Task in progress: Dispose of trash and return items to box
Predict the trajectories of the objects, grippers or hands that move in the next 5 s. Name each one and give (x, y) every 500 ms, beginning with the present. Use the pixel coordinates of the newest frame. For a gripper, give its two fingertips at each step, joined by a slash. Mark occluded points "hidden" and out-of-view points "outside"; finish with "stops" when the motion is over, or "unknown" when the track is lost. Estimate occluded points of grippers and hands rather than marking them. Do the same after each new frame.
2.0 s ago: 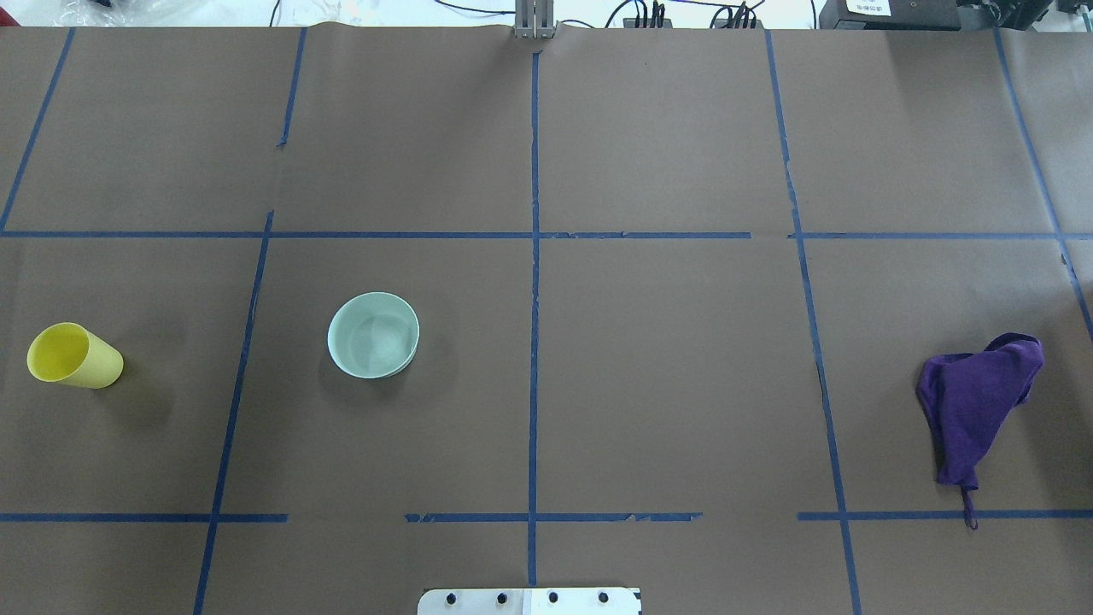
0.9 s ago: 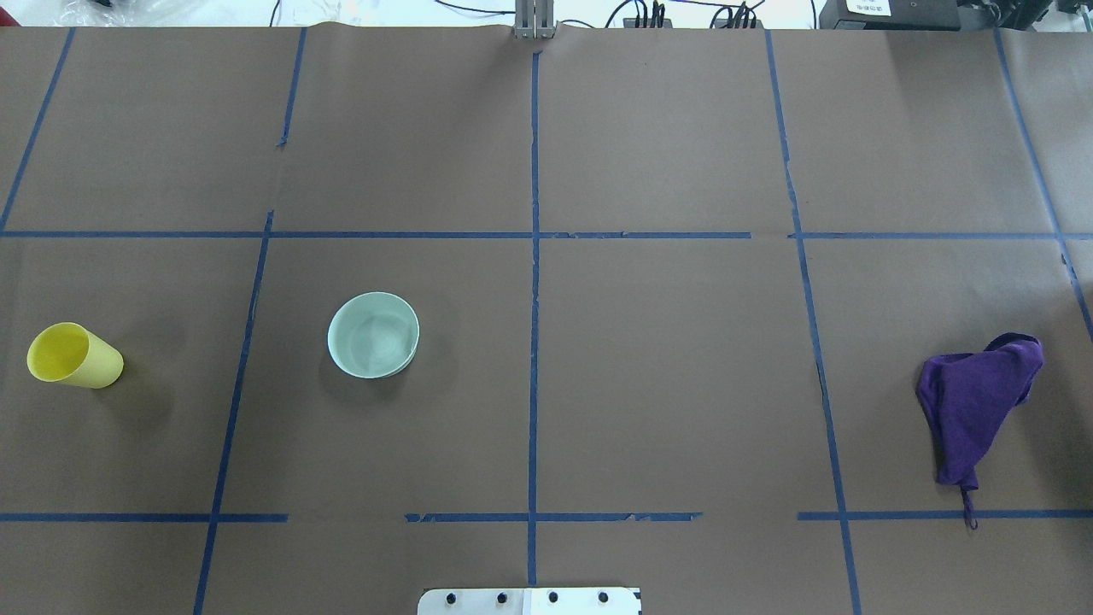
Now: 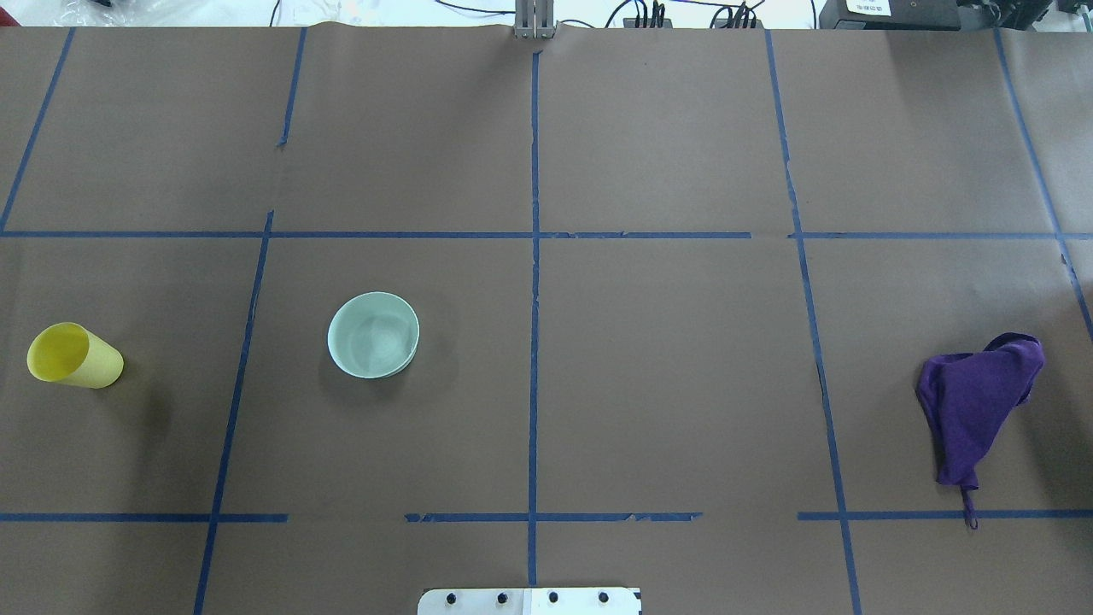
yellow cup: (75, 355) (75, 355) (75, 355) (76, 355) (42, 352) (2, 350) hidden hidden hidden hidden hidden
left gripper: outside (26, 305)/(11, 310) (52, 339)/(30, 347) (46, 343)/(37, 348) (44, 342)/(36, 347) outside outside outside outside outside outside

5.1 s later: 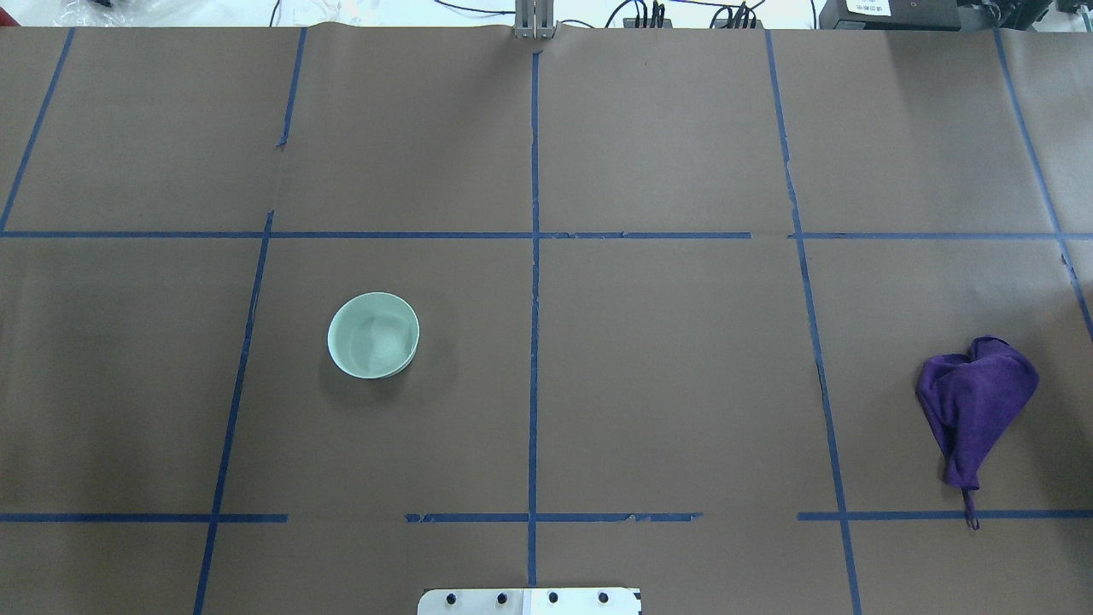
left gripper: outside outside outside outside outside outside outside (14, 135)/(3, 138) (155, 156)/(142, 154) (212, 186)/(198, 185) (342, 300)/(327, 301)
right gripper: outside (1002, 282)/(1023, 285) (988, 316)/(1008, 321) (953, 372)/(981, 379) (965, 390)/(980, 398) outside outside outside outside outside outside

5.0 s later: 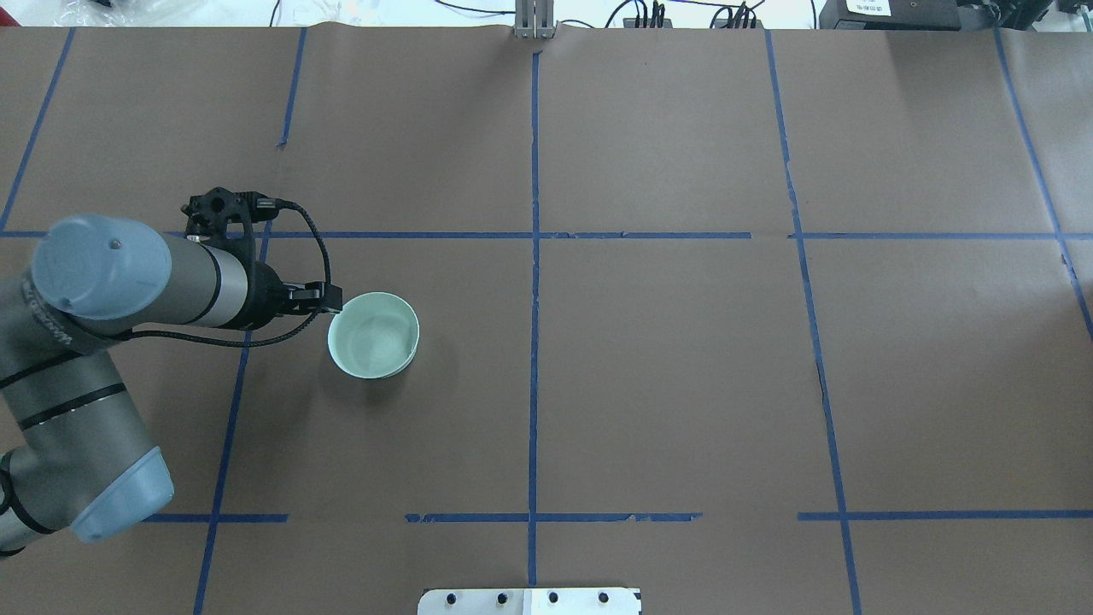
pale green bowl: (374, 335) (381, 338) (383, 339) (278, 294) (91, 231) hidden hidden hidden hidden hidden hidden
left gripper: (342, 299)/(326, 301) (352, 318)/(341, 321) (356, 331)/(348, 335) (245, 282)/(236, 286) (55, 210)/(44, 214) outside outside outside outside outside outside

